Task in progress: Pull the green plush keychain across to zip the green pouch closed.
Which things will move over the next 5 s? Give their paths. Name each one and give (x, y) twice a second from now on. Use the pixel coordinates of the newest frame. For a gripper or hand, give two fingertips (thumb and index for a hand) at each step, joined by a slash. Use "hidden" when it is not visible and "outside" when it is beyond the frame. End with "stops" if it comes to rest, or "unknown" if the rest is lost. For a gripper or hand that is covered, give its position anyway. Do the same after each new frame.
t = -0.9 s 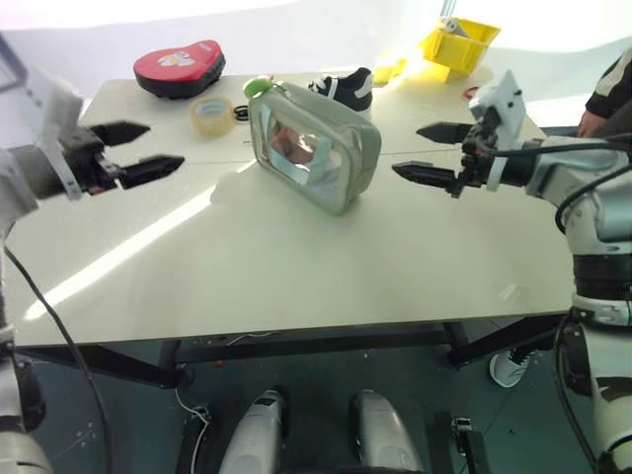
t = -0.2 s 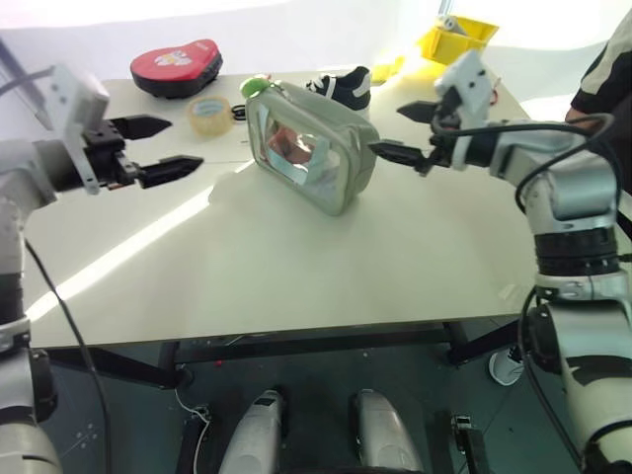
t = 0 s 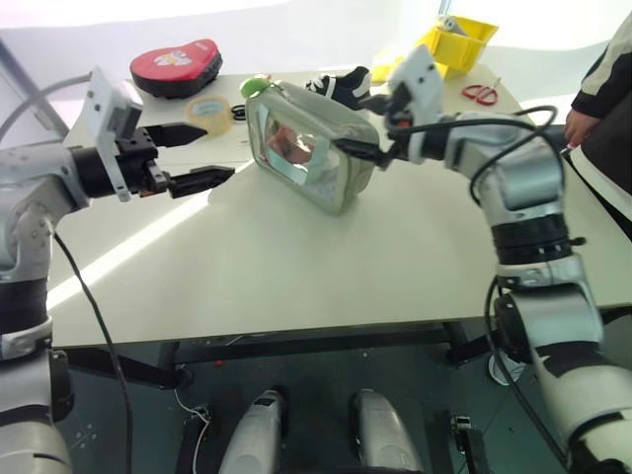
green pouch with clear window: (312, 147) (309, 148) (323, 182) (311, 199) (298, 216) (305, 220) (306, 220) (305, 221) (303, 220) (303, 218) (303, 214)
green plush keychain: (255, 87) (253, 90) (253, 137) (233, 168) (213, 199) (222, 202) (223, 202) (219, 205) (221, 213) (223, 206) (239, 174)
left gripper: (208, 131)/(236, 171) (215, 141)/(244, 180) (190, 149)/(219, 184) (187, 149)/(217, 184) (185, 149)/(215, 185) (188, 172)/(215, 210) (182, 178)/(207, 215) (201, 174)/(225, 214) (208, 182)/(229, 222) (205, 175)/(223, 208) (220, 163)/(224, 171)
right gripper: (357, 103)/(331, 141) (332, 135)/(315, 154) (366, 165)/(354, 182) (358, 178)/(347, 195) (350, 192)/(340, 207) (353, 193)/(348, 225) (367, 179)/(368, 228) (376, 195)/(371, 214) (375, 199)/(366, 210) (375, 197)/(366, 209) (374, 194)/(365, 205)
human hand: (573, 142)/(567, 145) (576, 142)/(570, 146) (574, 139)/(568, 143) (575, 141)/(569, 145) (576, 143)/(571, 146) (572, 141)/(567, 144) (573, 128)/(567, 132) (571, 136)/(564, 139) (567, 140)/(561, 143) (563, 139)/(557, 142) (569, 139)/(562, 142)

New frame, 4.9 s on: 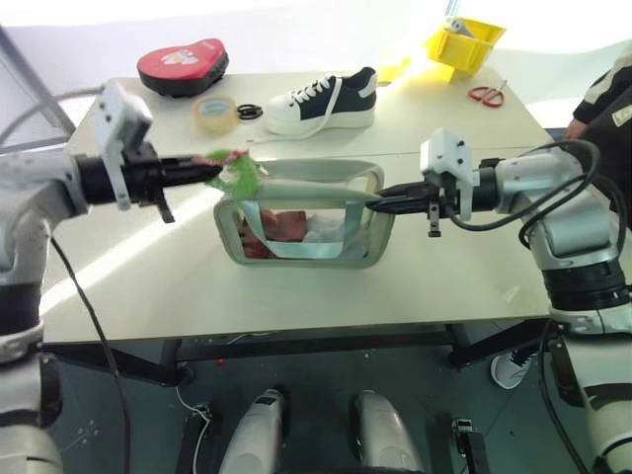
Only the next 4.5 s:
green plush keychain: (235, 174) (257, 173) (278, 172) (274, 169) (269, 168) (278, 166) (353, 162) hidden (392, 209) (386, 230)
left gripper: (221, 165)/(223, 170) (215, 157)/(226, 176) (209, 149)/(229, 183) (225, 200)/(235, 219) (227, 206)/(229, 209) stops
right gripper: (374, 195)/(364, 205) (375, 193)/(366, 204) (376, 191)/(368, 203) (367, 182)/(362, 205) (339, 163)/(336, 197) (294, 150)/(285, 175) (359, 151)/(345, 167) (386, 181)/(377, 193) (386, 190)/(371, 217) (407, 168)/(387, 206)

